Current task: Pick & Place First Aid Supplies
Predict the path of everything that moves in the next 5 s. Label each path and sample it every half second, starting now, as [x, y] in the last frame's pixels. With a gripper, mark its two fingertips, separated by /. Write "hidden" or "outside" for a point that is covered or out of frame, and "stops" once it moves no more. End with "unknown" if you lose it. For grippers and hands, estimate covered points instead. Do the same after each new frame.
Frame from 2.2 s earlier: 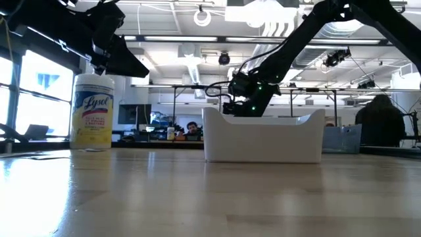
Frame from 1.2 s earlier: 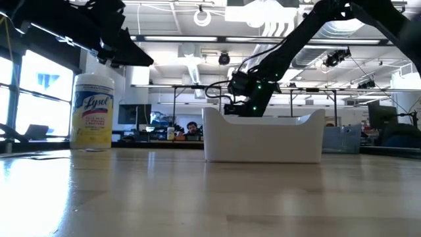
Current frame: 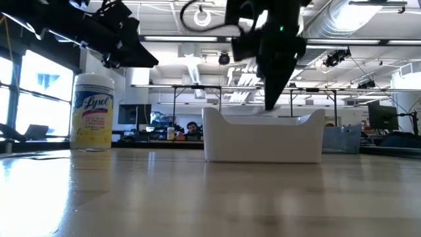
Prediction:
robot's right gripper: [269, 108]/[269, 108] [277, 139]/[277, 139] [279, 150]/[279, 150] [280, 133]/[280, 133] [293, 155]/[293, 155] [278, 139]/[279, 139] [259, 105]/[261, 104] [260, 123]/[261, 122] [245, 121]/[247, 121] [255, 135]/[260, 134] [257, 147]/[261, 145]

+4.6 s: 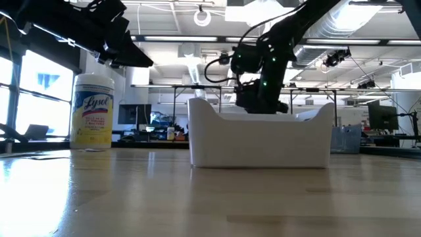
robot's left gripper: [150, 63]/[153, 62] [151, 60]/[154, 58] [153, 54]/[157, 51] [153, 53]/[157, 50] [153, 56]/[157, 54] [153, 57]/[157, 55] [153, 58]/[156, 56] [153, 59]/[156, 57] [153, 60]/[156, 58] [146, 67]/[150, 65] [124, 105]/[131, 104]
robot's right gripper: [253, 137]/[258, 137] [254, 148]/[258, 147] [256, 158]/[259, 158] [254, 155]/[255, 154] [248, 141]/[248, 141] [268, 98]/[268, 98] [313, 112]/[313, 112] [319, 134]/[320, 134] [307, 128]/[314, 128] [251, 95]/[257, 96] [225, 85]/[230, 88]

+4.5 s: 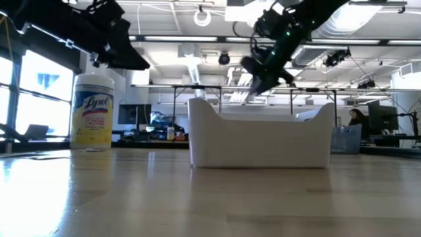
small square white packet: [94, 150] [94, 150] [94, 150] [94, 150] [94, 150] [103, 147] [136, 133] [210, 72] [264, 86] hidden hidden
robot's left gripper: [146, 67]/[150, 65] [124, 105]/[131, 104] [110, 130]/[118, 129] [101, 143]/[110, 143] [95, 150]/[104, 150] [90, 153]/[91, 153] [140, 130]/[140, 130] [213, 68]/[213, 68] [268, 81]/[268, 81] [285, 120]/[285, 120] [277, 129]/[277, 129]
robot's right gripper: [251, 95]/[257, 96] [225, 85]/[230, 88] [227, 87]/[232, 90] [227, 88]/[232, 90] [227, 88]/[232, 90] [230, 70]/[235, 73] [253, 62]/[256, 66] [278, 50]/[280, 53] [293, 64]/[296, 67] [303, 87]/[305, 91] [298, 85]/[300, 89]

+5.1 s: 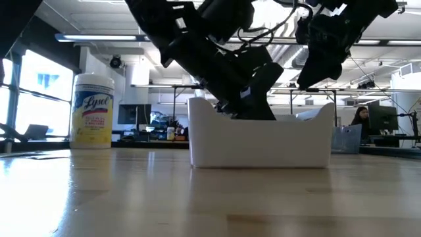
small square white packet: [50, 158] [50, 158] [50, 158] [50, 158] [50, 158] [50, 158] [50, 158] [53, 158] [70, 146] [127, 100] [218, 66]
robot's left gripper: [276, 130]/[276, 130] [274, 132]/[276, 132] [278, 96]/[285, 94] [208, 79]/[213, 78] [112, 114]/[114, 114] [65, 136]/[66, 138] [64, 149]/[66, 150] [63, 161]/[64, 163] [70, 153]/[70, 153] [141, 97]/[141, 97] [227, 59]/[228, 59]
robot's right gripper: [298, 84]/[299, 89] [297, 84]/[299, 89] [298, 84]/[300, 89] [297, 84]/[299, 89] [289, 79]/[291, 84] [284, 76]/[288, 81] [284, 76]/[287, 81] [283, 74]/[286, 80] [281, 71]/[284, 77] [282, 69]/[285, 76] [306, 73]/[307, 79]

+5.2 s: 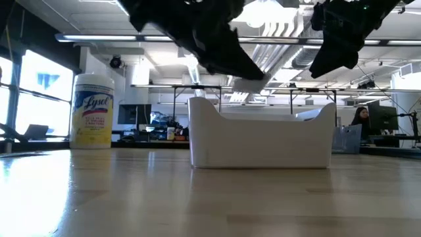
small square white packet: [251, 83] [285, 120] hidden hidden hidden hidden hidden hidden hidden hidden hidden
long white bandage packet: [24, 155] [24, 155] [24, 155] [24, 155] [24, 155] [24, 155] [24, 155] [24, 155] [24, 155] [25, 155] [33, 153]
robot's left gripper: [260, 77]/[260, 77] [291, 117]/[291, 117] [279, 130]/[281, 130] [279, 107]/[283, 105] [227, 81]/[229, 78] [117, 106]/[122, 105] [49, 137]/[58, 139] [53, 152]/[62, 153] [61, 142]/[69, 143] [48, 148]/[57, 150] [55, 154]/[59, 154]
robot's right gripper: [310, 72]/[312, 77] [314, 68]/[315, 73] [314, 68]/[315, 73] [315, 68]/[316, 73] [315, 72]/[315, 77] [308, 74]/[309, 78] [305, 75]/[307, 79] [305, 74]/[306, 79] [302, 72]/[303, 76] [301, 71]/[303, 76] [297, 67]/[299, 72]

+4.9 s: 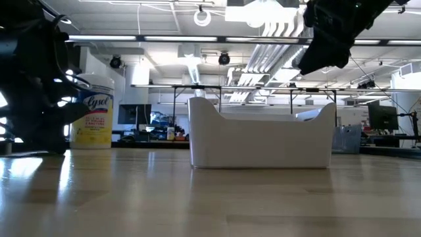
long white bandage packet: [31, 154] [39, 151] [115, 107] [168, 72] [188, 50] [201, 37] [205, 41] [239, 60] [305, 93] hidden hidden
robot's left gripper: [53, 154]/[60, 155] [68, 146]/[68, 146] [132, 107]/[132, 107] [197, 51]/[197, 51] [216, 15]/[216, 15] [221, 15]/[221, 14] [223, 13]/[223, 12] [209, 17]/[210, 7] [187, 54]/[191, 49] [188, 60]/[192, 54] [189, 59]/[192, 54]
robot's right gripper: [299, 69]/[301, 74] [294, 64]/[296, 70] [265, 52]/[264, 57] [230, 42]/[227, 45] [209, 37]/[207, 38] [210, 25]/[207, 29] [208, 27]/[208, 27] [224, 53]/[224, 53] [302, 88]/[302, 88] [330, 121]/[330, 121] [333, 131]/[334, 130]

